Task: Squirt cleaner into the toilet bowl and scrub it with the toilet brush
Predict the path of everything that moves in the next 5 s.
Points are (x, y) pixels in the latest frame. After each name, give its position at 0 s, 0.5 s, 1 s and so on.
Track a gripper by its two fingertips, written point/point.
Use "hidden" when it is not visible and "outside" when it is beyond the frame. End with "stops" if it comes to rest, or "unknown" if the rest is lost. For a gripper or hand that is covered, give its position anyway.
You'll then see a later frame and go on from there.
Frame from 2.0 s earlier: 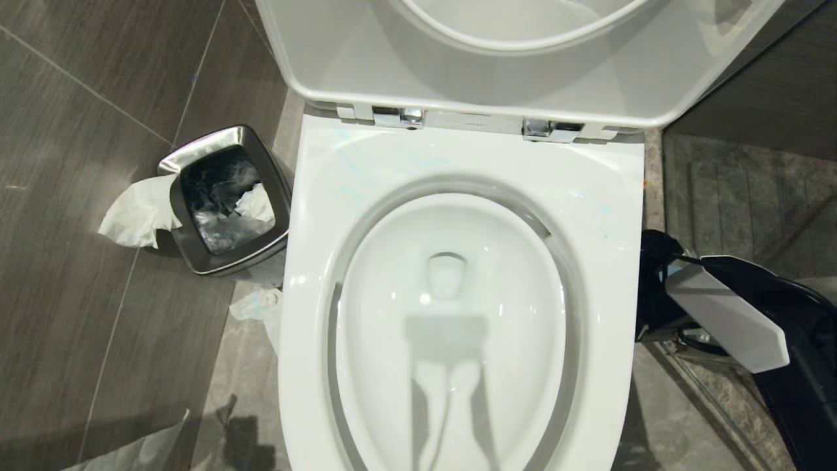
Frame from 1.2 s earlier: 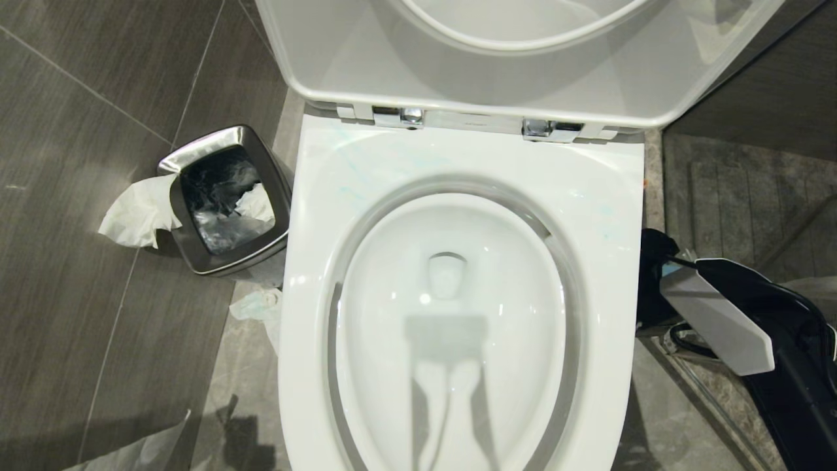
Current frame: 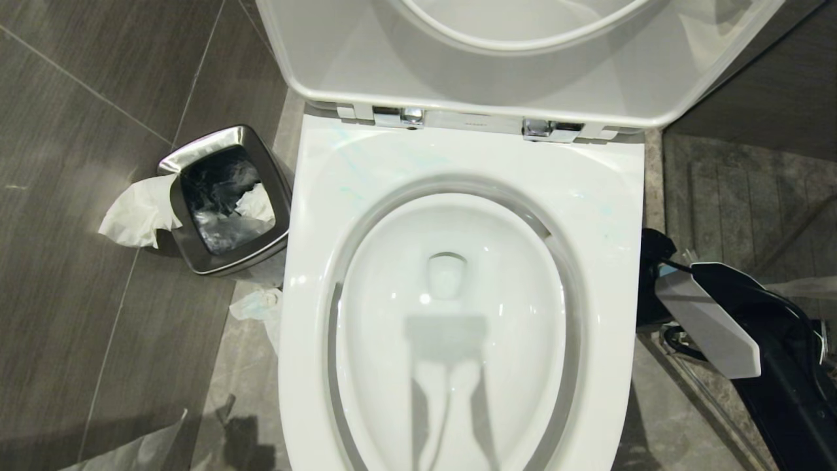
white cleaner bottle with orange cap: hidden hidden (609, 196) (632, 176) (683, 155) (738, 153) (789, 165) (819, 207) (836, 235) stops
robot's right gripper: (565, 194)/(589, 188) (573, 188)/(598, 183) (592, 172)/(619, 167) (615, 158)/(644, 152) (657, 140)/(692, 134) (731, 142)/(777, 137) (805, 135)/outside (830, 211)/outside outside outside outside

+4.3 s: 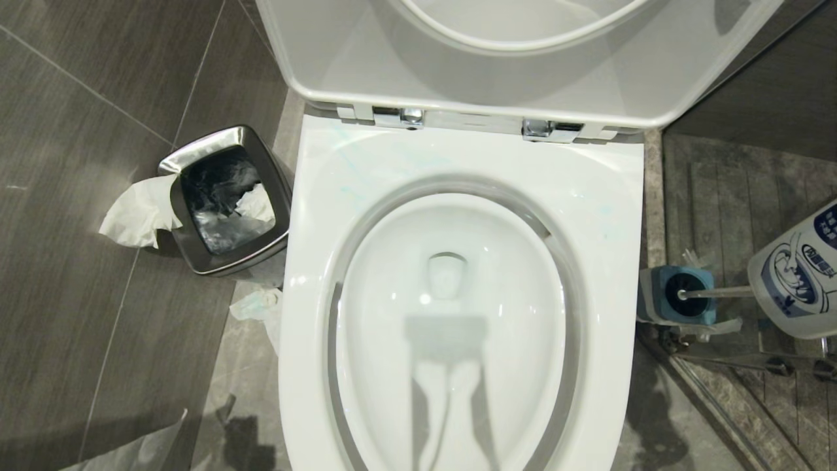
white cleaner bottle with orange cap: (836, 238) (836, 240) (836, 242) (836, 243) (836, 234) (834, 207) (786, 176) (731, 175) (674, 180) (624, 184) (599, 191)
robot's right gripper: outside outside outside outside outside outside (790, 148)/outside (687, 159)/(741, 145) (622, 167)/(674, 150) (598, 189)/(644, 162) (586, 194)/(624, 155)

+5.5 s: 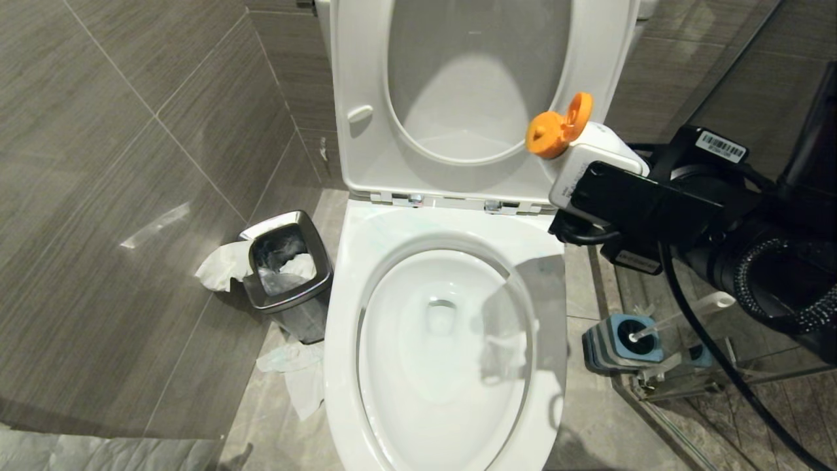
white cleaner bottle with orange cap: (602, 191) (610, 177) (625, 166) (617, 154) (625, 141) (614, 128) (601, 123) (596, 127) (590, 130) (584, 134) (578, 138)
robot's right gripper: (594, 194)/(623, 148) (606, 191)/(620, 141) (601, 186)/(603, 138) (592, 180)/(584, 134) (608, 171)/(591, 128) (591, 159)/(574, 114) (580, 155)/(564, 110) (576, 156)/(561, 111) (569, 159)/(555, 114) (565, 161)/(552, 117) (559, 156)/(554, 108)

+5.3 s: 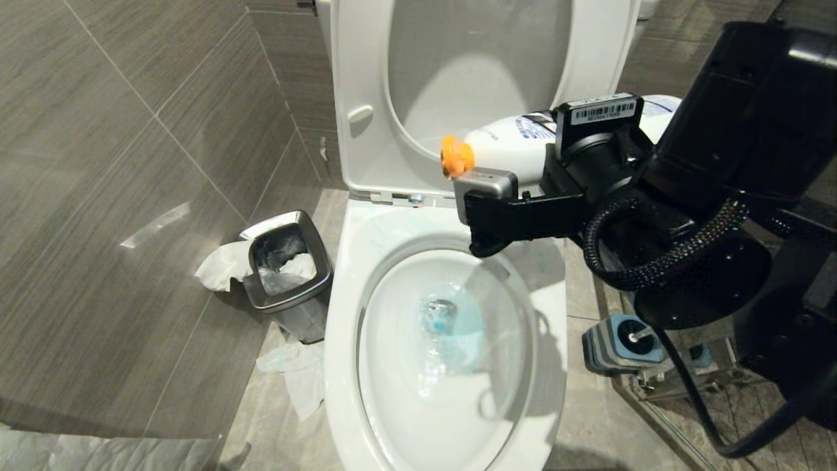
white cleaner bottle with orange cap: (575, 141) (539, 163) (522, 145) (528, 133) (575, 139) (682, 162) (744, 186) (734, 186) (706, 196) (677, 205) (649, 219)
robot's right gripper: (556, 158)/(561, 109) (524, 177)/(552, 137) (500, 162)/(539, 131) (502, 143)/(544, 115) (552, 142)/(602, 116) (654, 181)/(706, 159) (718, 192)/(765, 179) (703, 180)/(742, 171) (677, 191)/(711, 184) (655, 198)/(687, 192) (635, 213)/(664, 206)

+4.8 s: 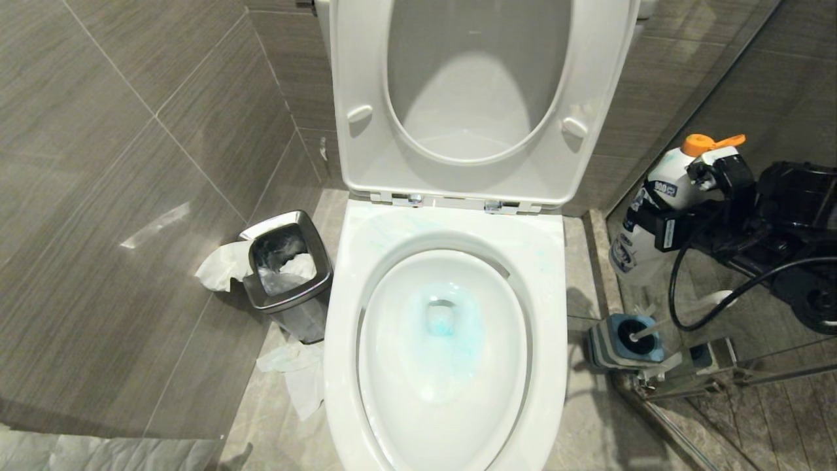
white cleaner bottle with orange cap: (659, 213) (633, 229) (608, 225) (596, 215) (595, 209) hidden hidden hidden hidden hidden hidden
robot's right gripper: (643, 208)/(674, 202) (620, 224)/(647, 218) (598, 221)/(623, 215) (593, 214)/(618, 208) (587, 203)/(612, 198) (584, 176)/(610, 172) (576, 185)/(601, 182) (563, 192)/(587, 189) (562, 193)/(587, 189) (562, 194)/(587, 191) (561, 198)/(592, 195)

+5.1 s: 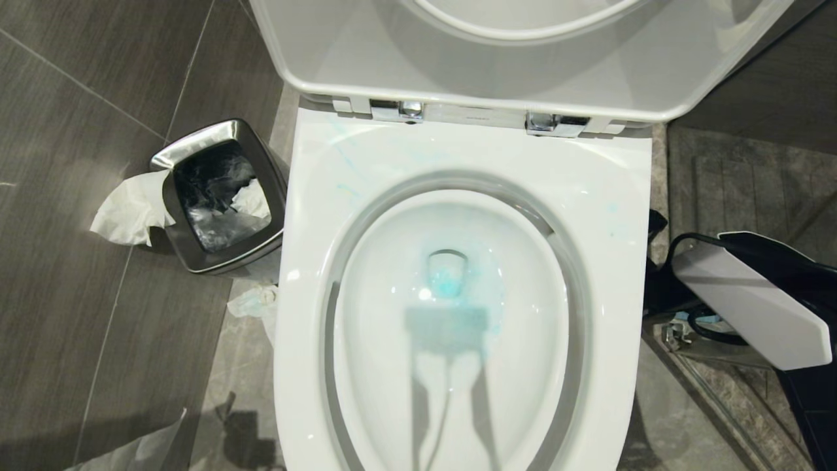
robot's right gripper: (560, 198)/(593, 194) (558, 198)/(602, 193) (569, 209)/(621, 201) (607, 210)/(657, 202) (672, 205)/(674, 205) (727, 176)/(729, 175) (800, 152)/(802, 152) outside outside outside outside

